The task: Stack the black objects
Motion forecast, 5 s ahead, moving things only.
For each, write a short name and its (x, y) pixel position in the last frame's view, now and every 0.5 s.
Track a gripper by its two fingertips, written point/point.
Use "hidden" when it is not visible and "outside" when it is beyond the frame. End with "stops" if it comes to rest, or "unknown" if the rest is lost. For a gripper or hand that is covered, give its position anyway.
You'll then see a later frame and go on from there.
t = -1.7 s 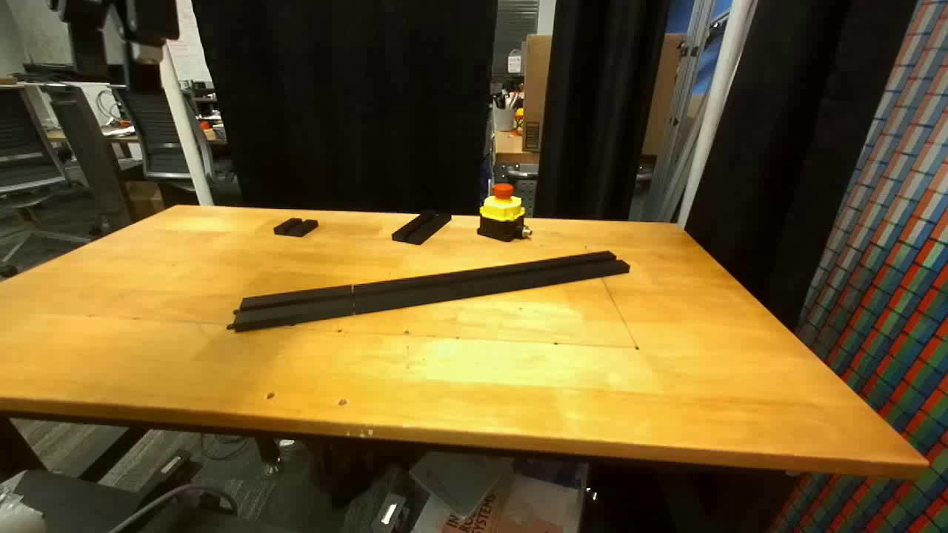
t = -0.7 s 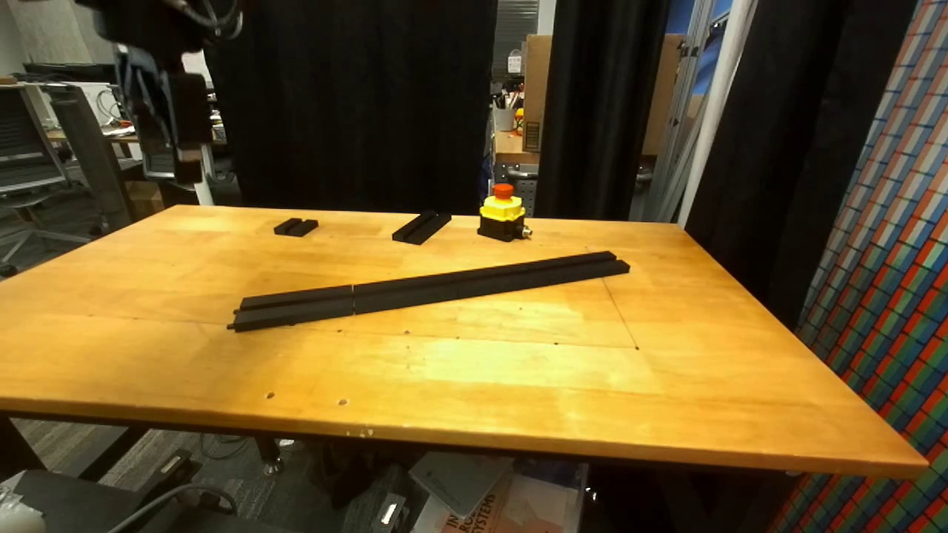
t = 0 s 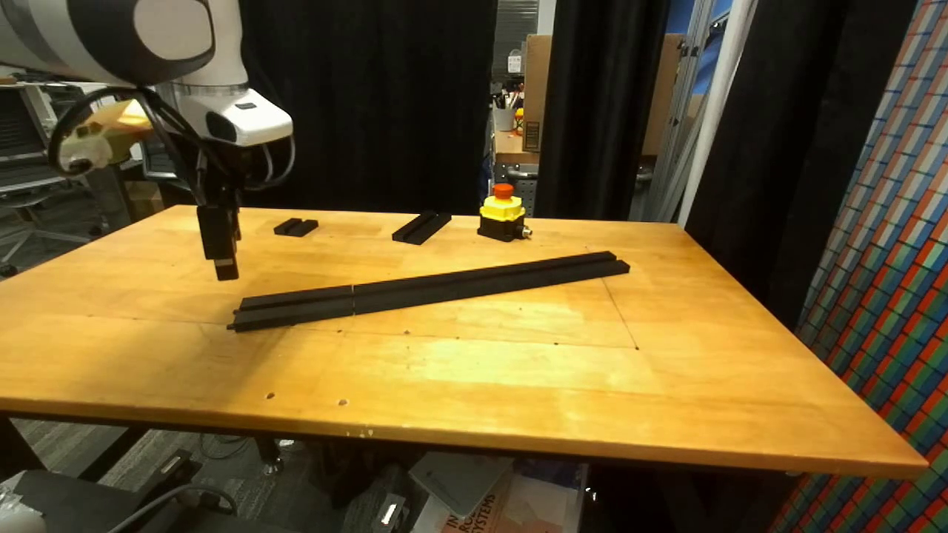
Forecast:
black track segment: (293, 306) (293, 306) (293, 306) (293, 306) (294, 306) (293, 306) (277, 302) (254, 300) (231, 299) (216, 298) (215, 298)
black track segment: (406, 292) (406, 292) (406, 292) (406, 292) (406, 292) (404, 291) (387, 287) (371, 282) (355, 277) (344, 274) (344, 274)
black track segment: (501, 278) (501, 278) (501, 278) (501, 278) (501, 278) (499, 278) (482, 273) (468, 267) (454, 260) (444, 256) (444, 256)
black track segment: (584, 266) (584, 266) (584, 266) (584, 266) (584, 266) (582, 266) (565, 261) (550, 255) (535, 250) (524, 246) (524, 246)
gripper: (232, 277)/(233, 242) (238, 300)/(255, 266) (251, 314)/(267, 281) (256, 323)/(266, 291) (273, 325)/(277, 297) (276, 323)/(279, 300) (259, 317)/(261, 294) (239, 302)/(237, 281) (207, 313)/(211, 290) (189, 313)/(202, 289) (195, 316)/(212, 285)

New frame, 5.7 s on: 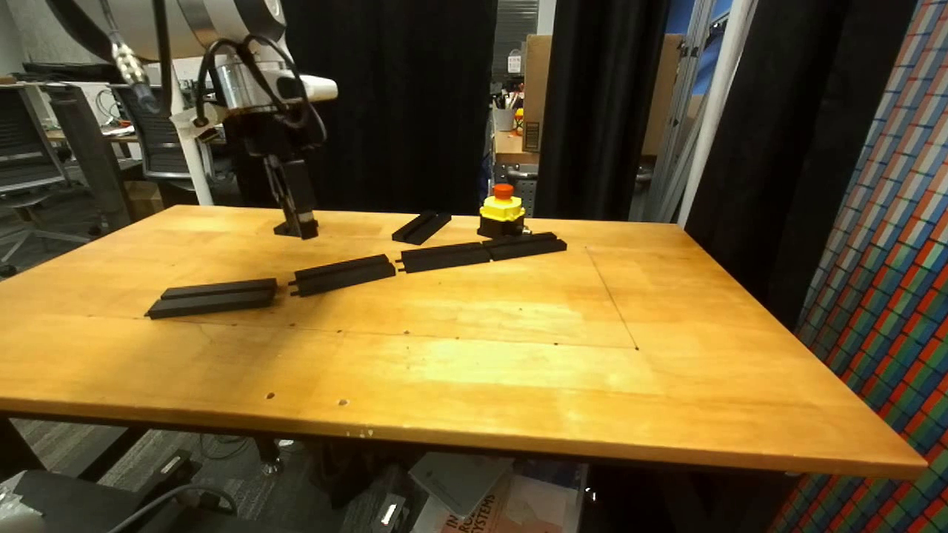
black track segment: (344, 274) (344, 274) (344, 274) (344, 274) (344, 274) (345, 276) (342, 276) (327, 267) (314, 252) (262, 262) (221, 276)
gripper: (313, 237)/(298, 226) (350, 230)/(327, 220) (353, 255)/(330, 238) (343, 274)/(327, 251) (343, 283)/(330, 259) (349, 290)/(337, 265) (346, 289)/(338, 271) (327, 280)/(323, 263) (318, 262)/(318, 247) (256, 273)/(260, 256) (218, 289)/(227, 270)

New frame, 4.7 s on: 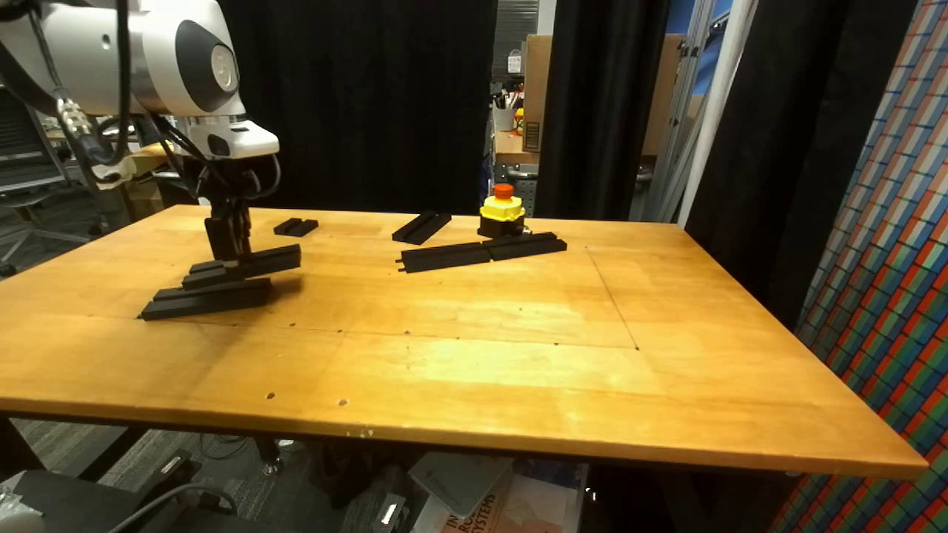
black track segment: (243, 266) (211, 280) (191, 289) (194, 287) (196, 287) (198, 290) stops
gripper: (241, 279)/(247, 261) (206, 294)/(217, 274) (185, 303)/(198, 280) (190, 300)/(203, 277) (191, 301)/(202, 277) (194, 305)/(204, 282) (195, 306)/(205, 283) (196, 306)/(208, 283) (196, 308)/(212, 280) (220, 298)/(234, 270) (312, 219)/(308, 203)

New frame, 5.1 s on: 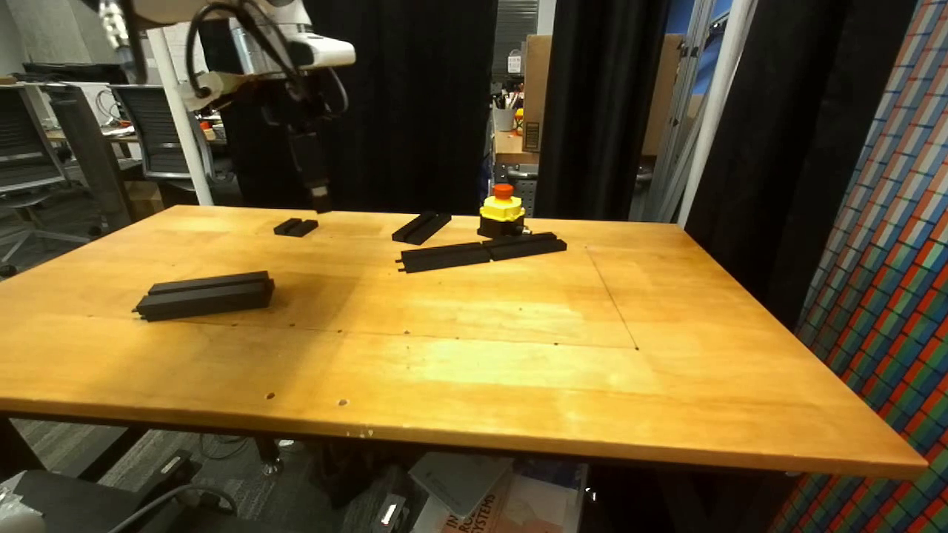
black track segment: (444, 256) (444, 256) (444, 256) (444, 256) (444, 256) (444, 256) (444, 256) (443, 255) (420, 252) (385, 247) (350, 237)
black track segment: (524, 246) (524, 246) (524, 246) (524, 246) (524, 246) (524, 246) (524, 246) (524, 246) (507, 248) (480, 250) (464, 252)
gripper: (328, 211)/(321, 196) (430, 200)/(404, 189) (452, 219)/(424, 206) (439, 239)/(419, 220) (448, 255)/(429, 235) (453, 266)/(437, 246) (461, 266)/(445, 246) (459, 266)/(447, 250) (455, 265)/(444, 250) (408, 261)/(400, 246) (370, 245)/(365, 232)

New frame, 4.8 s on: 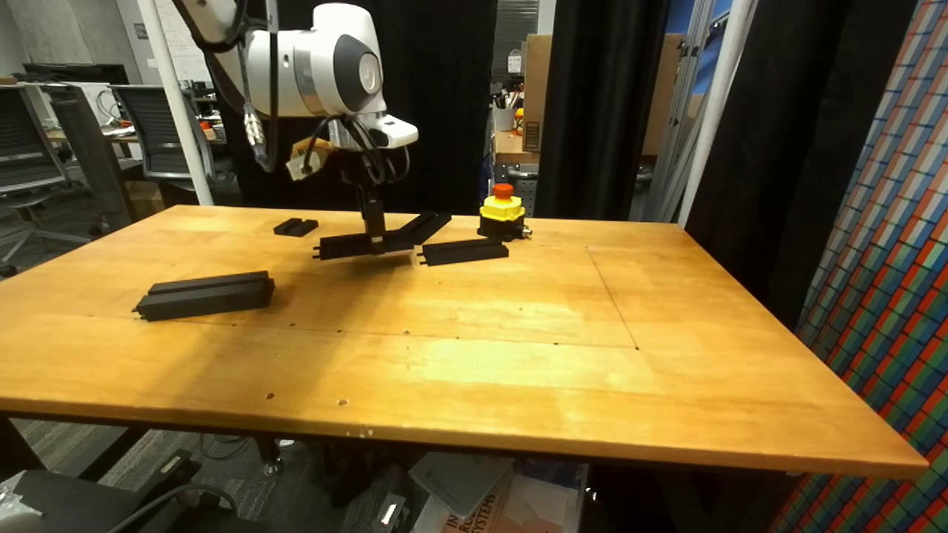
black track segment: (364, 244) (328, 229) (275, 240) (242, 257) (223, 269) (213, 276) (204, 278) stops
gripper: (380, 253)/(375, 239) (347, 237)/(342, 223) (292, 250)/(292, 235) (252, 270)/(255, 253) (241, 280)/(246, 261) (228, 286)/(235, 267) (221, 288)/(228, 268) stops

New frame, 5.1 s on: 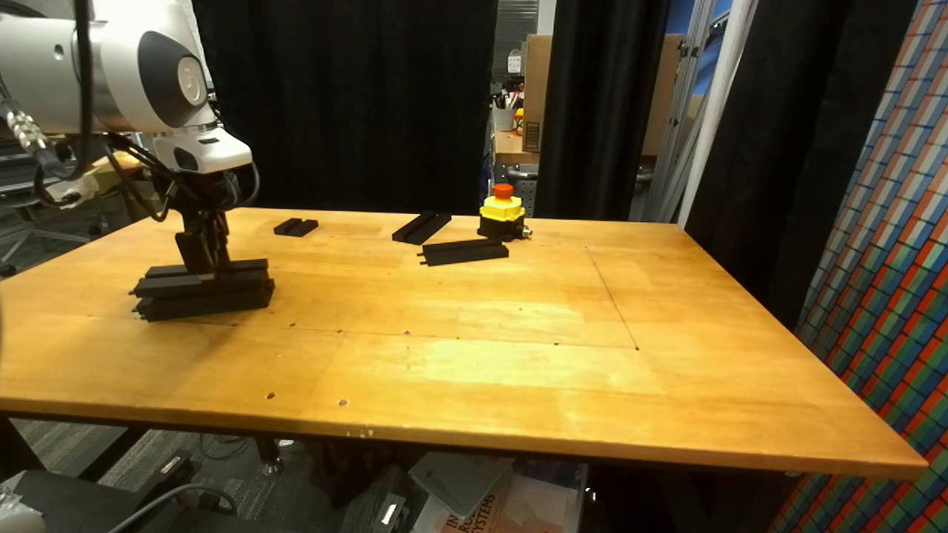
gripper: (217, 290)/(224, 269) (216, 290)/(223, 269) (214, 290)/(224, 261) (261, 273)/(266, 246) (368, 238)/(356, 218) (429, 221)/(405, 205) (444, 231)/(421, 214) (450, 239)/(432, 219) (465, 249)/(448, 230) (466, 258)/(450, 239) (466, 265)/(451, 245)

